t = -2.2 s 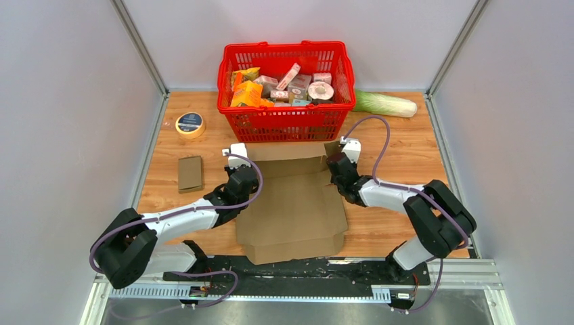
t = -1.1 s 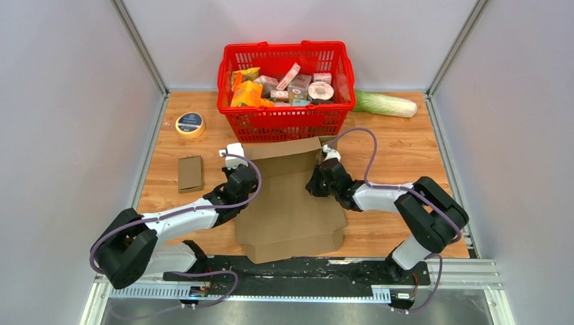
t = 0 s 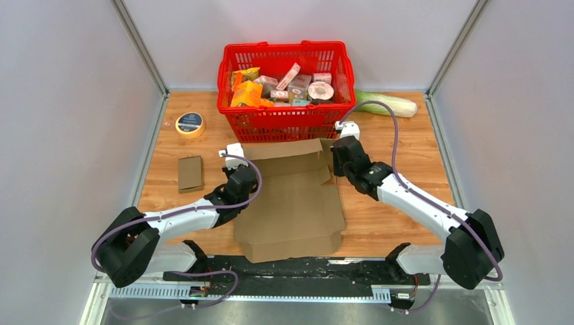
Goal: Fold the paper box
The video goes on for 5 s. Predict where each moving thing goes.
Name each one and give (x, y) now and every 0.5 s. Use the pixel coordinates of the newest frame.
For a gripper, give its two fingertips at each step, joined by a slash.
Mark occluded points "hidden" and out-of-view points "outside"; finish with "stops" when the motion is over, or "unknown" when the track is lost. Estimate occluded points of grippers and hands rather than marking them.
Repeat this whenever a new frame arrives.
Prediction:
robot's left gripper: (245, 166)/(245, 166) (244, 167)/(244, 167) (243, 169)/(243, 169) (242, 169)/(242, 169) (241, 170)/(241, 170) (241, 170)/(241, 170) (242, 170)/(242, 170) (242, 169)/(242, 169) (243, 169)/(243, 169) (240, 180)/(244, 179) (232, 185)/(249, 185)
robot's right gripper: (337, 162)/(339, 161) (334, 166)/(334, 166) (323, 171)/(323, 171) (307, 172)/(307, 172) (302, 165)/(318, 174) (325, 187)/(347, 189) (332, 190)/(345, 192) (333, 184)/(336, 185) (332, 187)/(348, 189) (334, 184)/(356, 185) (329, 179)/(345, 178)

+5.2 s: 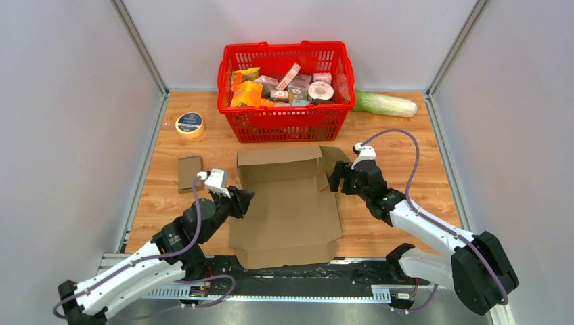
robot's left gripper: (248, 190)/(254, 192) (324, 209)/(324, 209) (335, 213)/(335, 213) (334, 212)/(334, 212) (332, 211)/(332, 211) (332, 212)/(332, 212) (333, 212)/(333, 212) (311, 220)/(316, 224) (233, 182)/(249, 183) (234, 179)/(249, 181) (244, 169)/(244, 169)
robot's right gripper: (329, 179)/(348, 179) (334, 187)/(346, 187) (335, 185)/(343, 185) (331, 187)/(331, 187) (334, 186)/(345, 187) (337, 171)/(339, 171) (328, 185)/(328, 185) (328, 188)/(329, 188) (325, 186)/(326, 186) (323, 186)/(324, 186) (315, 182)/(334, 178)

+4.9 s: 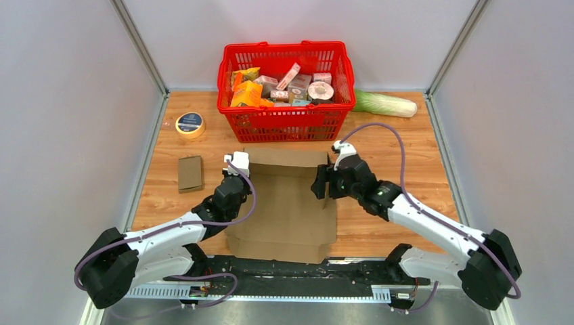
brown cardboard box: (283, 205) (283, 205) (283, 203) (282, 201) (284, 199) (287, 198) (282, 206) (281, 208) (279, 201) (279, 195) (281, 192)
robot's left gripper: (245, 169)/(245, 169) (245, 168)/(245, 168) (242, 170)/(242, 170) (242, 169)/(242, 169) (241, 170)/(241, 170) (239, 171)/(239, 171) (242, 172)/(245, 173) (233, 180)/(246, 180) (260, 201)/(272, 209) (296, 223)/(300, 244) (301, 219)/(301, 219)
robot's right gripper: (312, 187)/(331, 184) (353, 172)/(375, 177) (321, 183)/(341, 174) (310, 173)/(324, 164) (314, 156)/(315, 156) (308, 158)/(326, 157) (313, 196)/(337, 188) (318, 239)/(341, 239) (318, 254)/(319, 254) (319, 226)/(319, 226) (323, 201)/(341, 210)

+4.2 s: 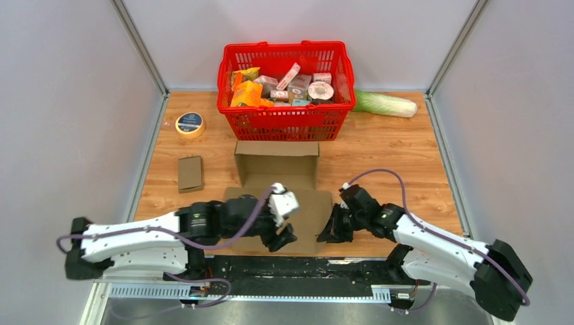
brown cardboard box: (278, 196) (280, 193) (282, 191) (287, 193) (282, 195) (276, 197) (286, 184) (283, 178) (281, 177) (280, 182) (281, 175)
robot's left gripper: (289, 217)/(297, 236) (303, 217)/(305, 237) (304, 210)/(304, 210) (270, 159)/(270, 159) (264, 132)/(264, 132) (252, 139)/(252, 139) (218, 163)/(236, 155) (227, 163)/(240, 164) (236, 140)/(244, 141) (238, 147)/(240, 147) (237, 141)/(237, 141)
robot's right gripper: (318, 240)/(318, 240) (320, 229)/(320, 229) (345, 173)/(367, 178) (343, 174)/(367, 170) (304, 232)/(318, 206) (312, 190)/(325, 183) (334, 168)/(334, 168) (322, 151)/(322, 151) (327, 148)/(327, 148) (325, 154)/(325, 154) (319, 147)/(319, 147)

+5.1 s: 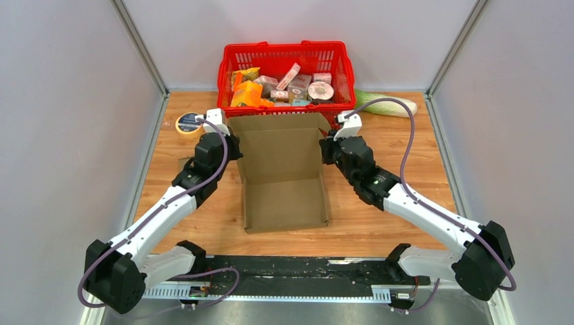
brown cardboard box: (282, 171) (279, 181) (276, 186) (274, 189) (272, 192) (269, 194) (276, 193) (280, 196) (282, 203) (285, 204) (286, 206)
robot's left gripper: (238, 138)/(238, 138) (238, 145)/(238, 145) (236, 155)/(236, 155) (236, 169)/(236, 169) (236, 173)/(236, 173) (235, 177)/(235, 177) (236, 193)/(242, 191) (231, 224)/(237, 223) (266, 192)/(270, 192) (275, 207)/(280, 207) (241, 185)/(254, 182)
robot's right gripper: (320, 141)/(320, 141) (320, 160)/(320, 160) (317, 169)/(317, 169) (313, 185)/(322, 185) (313, 217)/(336, 203) (270, 194)/(290, 172) (266, 197)/(274, 178) (262, 224)/(271, 201) (274, 236)/(288, 223) (318, 209)/(328, 209) (322, 207)/(324, 207)

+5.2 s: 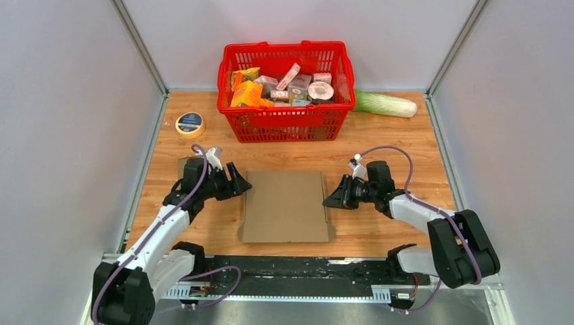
brown cardboard box: (285, 207) (289, 206) (289, 206) (289, 207) (289, 207) (289, 206) (290, 205) (294, 208) (297, 209) (297, 203) (296, 198)
robot's left gripper: (238, 189)/(251, 186) (247, 197)/(257, 194) (246, 198)/(256, 193) (244, 205)/(255, 199) (244, 208)/(255, 201) (248, 208)/(258, 201) (252, 205)/(259, 198) (254, 209)/(261, 197) (255, 217)/(261, 203) (256, 213)/(260, 199) (254, 212)/(258, 199)
robot's right gripper: (324, 202)/(325, 203) (327, 202)/(329, 202) (327, 202)/(328, 202) (327, 201)/(328, 202) (327, 201)/(328, 202) (328, 201)/(329, 201) (328, 197)/(342, 204) (284, 240)/(297, 212) (280, 238)/(286, 210) (283, 224)/(288, 207) (285, 223)/(289, 206)

